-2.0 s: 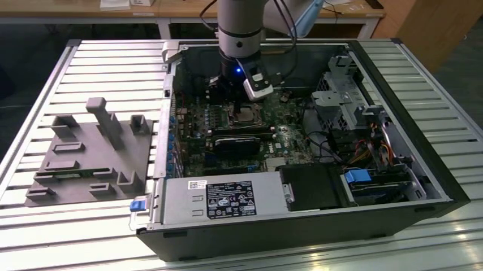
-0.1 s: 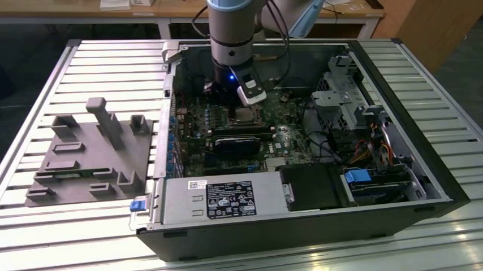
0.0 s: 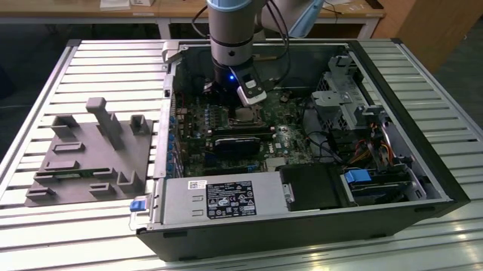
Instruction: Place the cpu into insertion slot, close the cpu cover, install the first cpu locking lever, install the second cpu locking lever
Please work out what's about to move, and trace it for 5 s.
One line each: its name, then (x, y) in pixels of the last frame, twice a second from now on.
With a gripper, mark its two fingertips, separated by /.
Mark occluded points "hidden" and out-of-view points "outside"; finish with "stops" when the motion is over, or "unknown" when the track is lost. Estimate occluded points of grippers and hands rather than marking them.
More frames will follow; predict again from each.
gripper: (233, 114)/(233, 114) (233, 114)/(233, 114) (234, 114)/(234, 114) (236, 114)/(236, 114) (236, 114)/(236, 114) (236, 112)/(236, 112) (237, 112)/(237, 112) (241, 112)/(241, 112) (245, 112)/(244, 112) stops

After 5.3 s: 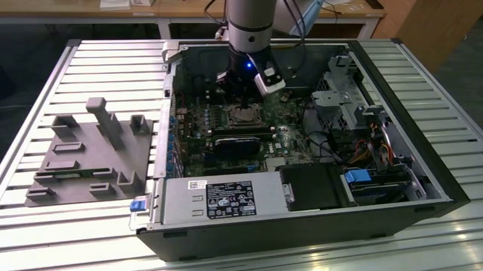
gripper: (245, 106)/(245, 106) (246, 103)/(245, 103) (246, 103)/(245, 103) (246, 103)/(245, 103) (246, 103)/(245, 103) (244, 103)/(243, 103) (240, 103)/(240, 103) (236, 103)/(236, 103) (236, 101)/(235, 101) (236, 98)/(236, 98) (236, 96)/(236, 96)

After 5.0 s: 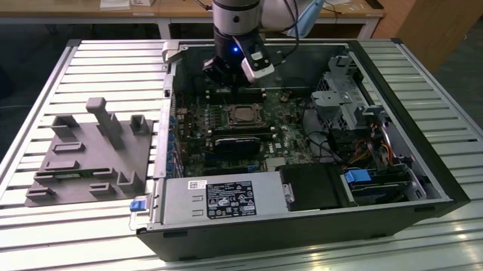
gripper: (236, 96)/(236, 96) (232, 97)/(232, 97) (227, 97)/(227, 97) (224, 97)/(223, 97) (221, 94)/(221, 94) (217, 93)/(217, 93) (216, 90)/(216, 90) stops

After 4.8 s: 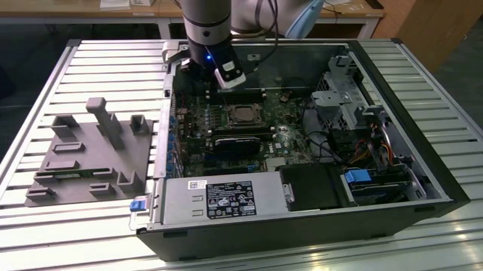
metal CPU locking lever: (224, 100) (226, 99) (228, 99) (233, 99) (238, 99) stops
gripper: (216, 89)/(215, 89) (219, 89)/(219, 89) (224, 89)/(223, 89) (227, 89)/(227, 89) (231, 89)/(231, 89) (232, 89)/(231, 89) (233, 89)/(233, 89) (236, 90)/(236, 90) (239, 90)/(238, 90) stops

